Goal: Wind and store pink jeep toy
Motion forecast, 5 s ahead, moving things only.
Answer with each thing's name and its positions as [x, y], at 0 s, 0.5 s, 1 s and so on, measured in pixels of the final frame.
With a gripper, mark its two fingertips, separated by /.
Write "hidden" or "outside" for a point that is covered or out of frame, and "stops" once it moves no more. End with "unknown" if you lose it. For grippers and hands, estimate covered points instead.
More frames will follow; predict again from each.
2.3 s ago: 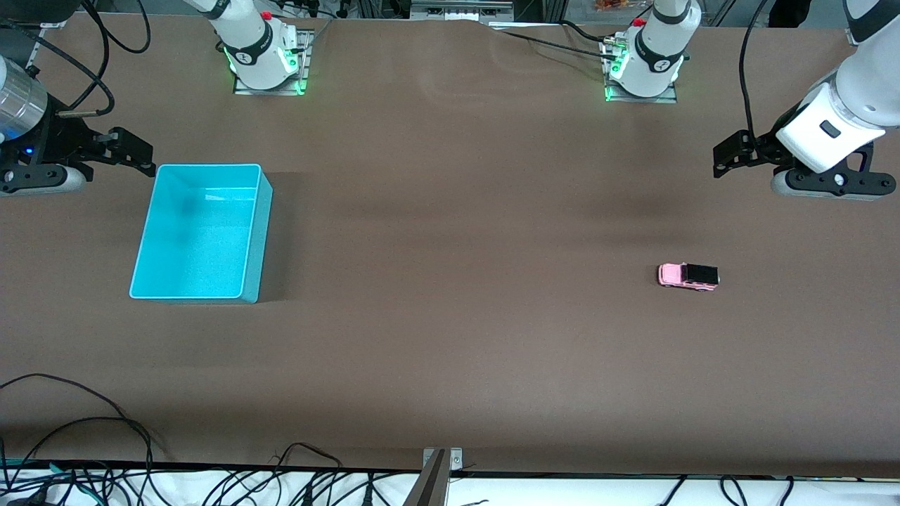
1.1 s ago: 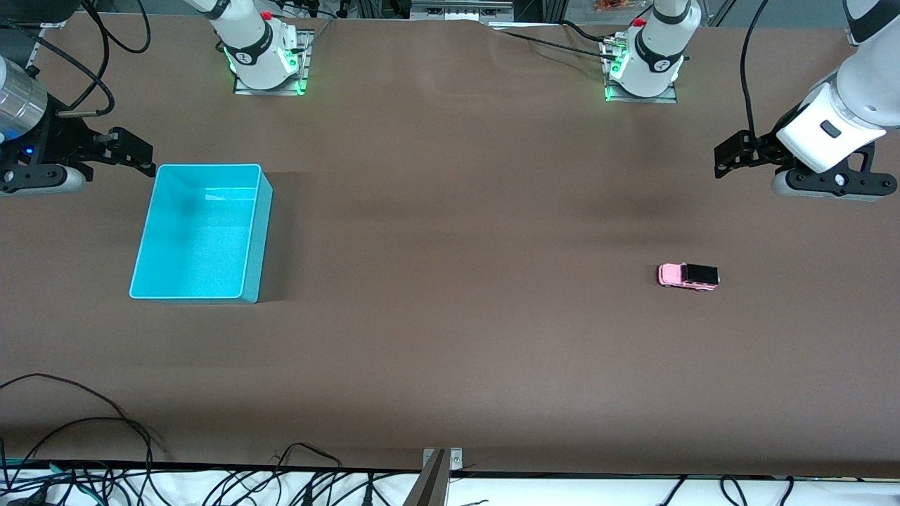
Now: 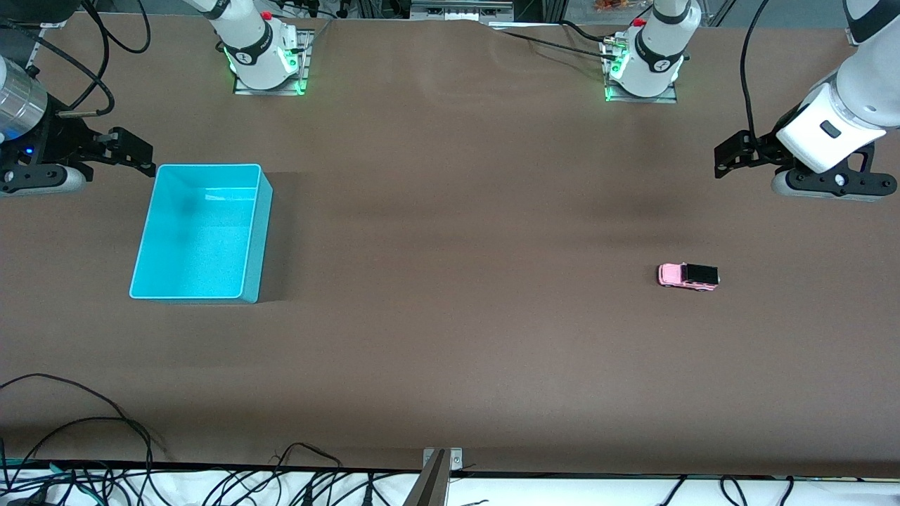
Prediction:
robot's left gripper: [719, 172]/[774, 176] [719, 172]/[774, 176] [720, 172]/[775, 176] [720, 172]/[775, 176] [722, 173]/[777, 176] [722, 174]/[777, 177] [726, 176]/[780, 189] [753, 205]/[800, 235] [744, 239]/[772, 279] [711, 252]/[726, 291] [697, 256]/[705, 292]

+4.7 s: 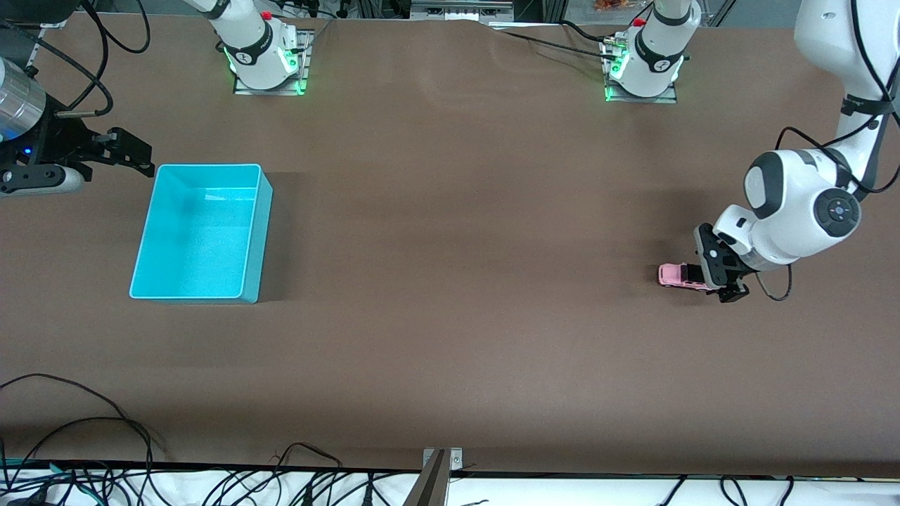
pink toy jeep: [689, 277] [689, 277] [689, 277] [689, 277] [690, 277] [711, 277] [738, 277] [763, 277] [772, 276] [773, 275] [763, 274]
robot's left gripper: [701, 254]/[711, 292] [694, 254]/[700, 290] [688, 256]/[694, 290] [687, 263]/[691, 287] [687, 266]/[691, 285] [693, 266]/[697, 285] [731, 267]/[735, 285] [764, 267]/[768, 285] [773, 267]/[778, 285] [775, 267]/[780, 285] [777, 254]/[782, 290]

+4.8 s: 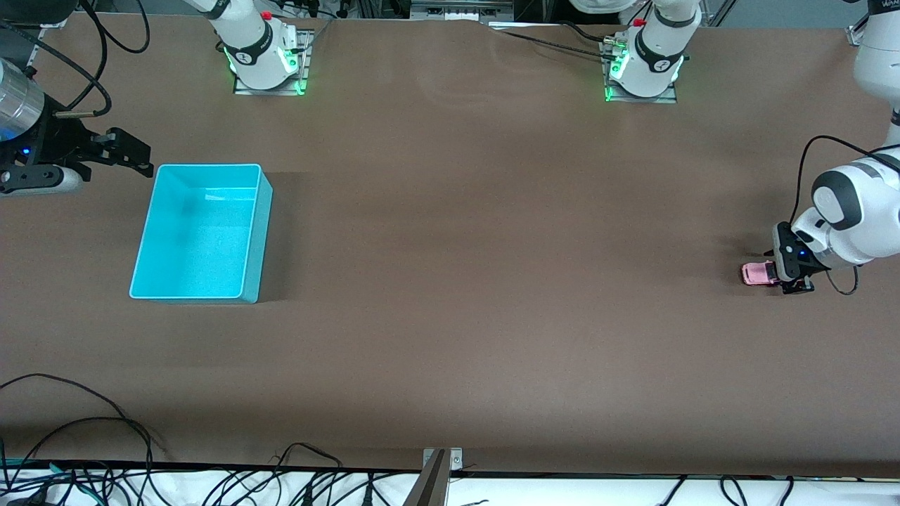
pink toy jeep: [772, 274] [750, 273] [675, 273] [600, 273] [488, 271] [370, 270] [328, 269] [287, 268] stops
robot's left gripper: [769, 257]/[774, 284] [792, 256]/[797, 294] [806, 257]/[821, 297] [792, 238]/[814, 280] [761, 211]/[793, 249] [741, 185]/[780, 219] [757, 196]/[806, 222] [753, 210]/[806, 227] [729, 197]/[783, 206] [715, 179]/[769, 190] [710, 172]/[765, 184]
robot's right gripper: [91, 175]/[148, 172] [91, 175]/[148, 172] [91, 175]/[148, 172] [91, 175]/[148, 172] [91, 175]/[148, 172] [91, 175]/[148, 172] [91, 175]/[148, 172] [98, 181]/[154, 177] [140, 217]/[186, 190] [205, 267]/[224, 225] [254, 288]/[256, 247]

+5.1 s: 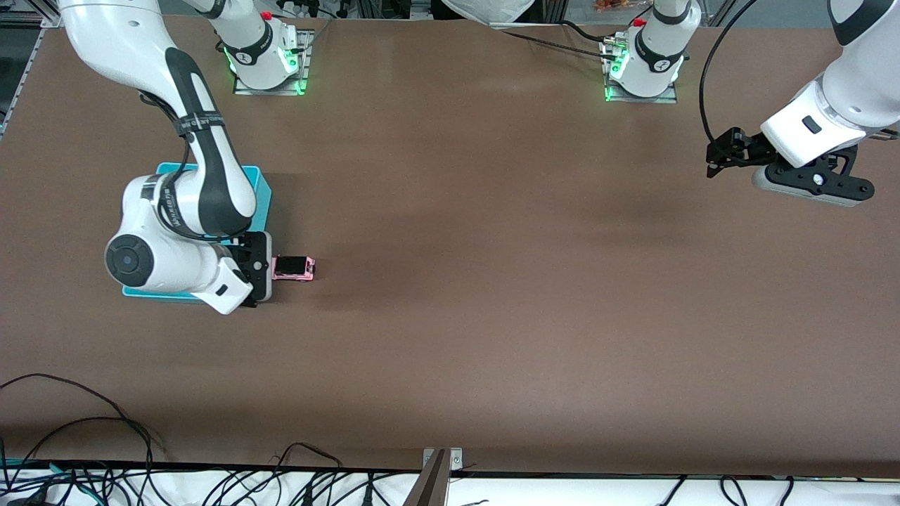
pink toy jeep: [287, 268] [287, 268] [287, 266] [271, 256] [228, 237] [204, 223] [207, 216] [210, 208] [216, 207] stops
robot's left gripper: [711, 172]/[766, 183] [719, 173]/[774, 184] [720, 171]/[775, 182] [716, 169]/[772, 181] [730, 170]/[785, 183] stops
robot's right gripper: [261, 291]/[262, 250] [280, 289]/[280, 251] [287, 281]/[286, 248] [288, 277]/[288, 257] [256, 266]/[256, 243] [181, 229]/[181, 205] [202, 221]/[202, 201] [210, 216]/[211, 196] [212, 225]/[214, 190] [196, 253]/[205, 213] [163, 256]/[187, 215]

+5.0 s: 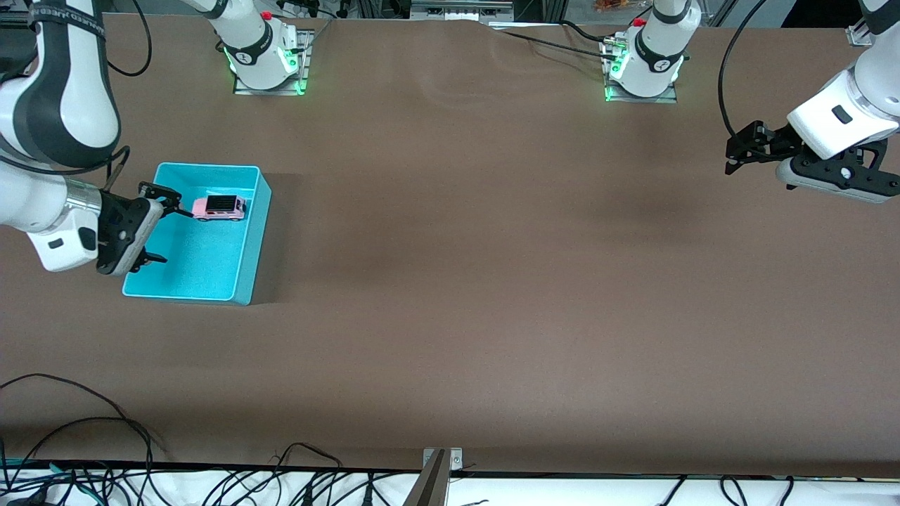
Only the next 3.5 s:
robot's right gripper: [163, 256]/[187, 215] [130, 254]/[166, 219] [79, 226]/[130, 213] [61, 201]/[114, 201] [54, 176]/[107, 178] [66, 151]/[115, 150] [89, 166]/[143, 163] [73, 166]/[128, 166]

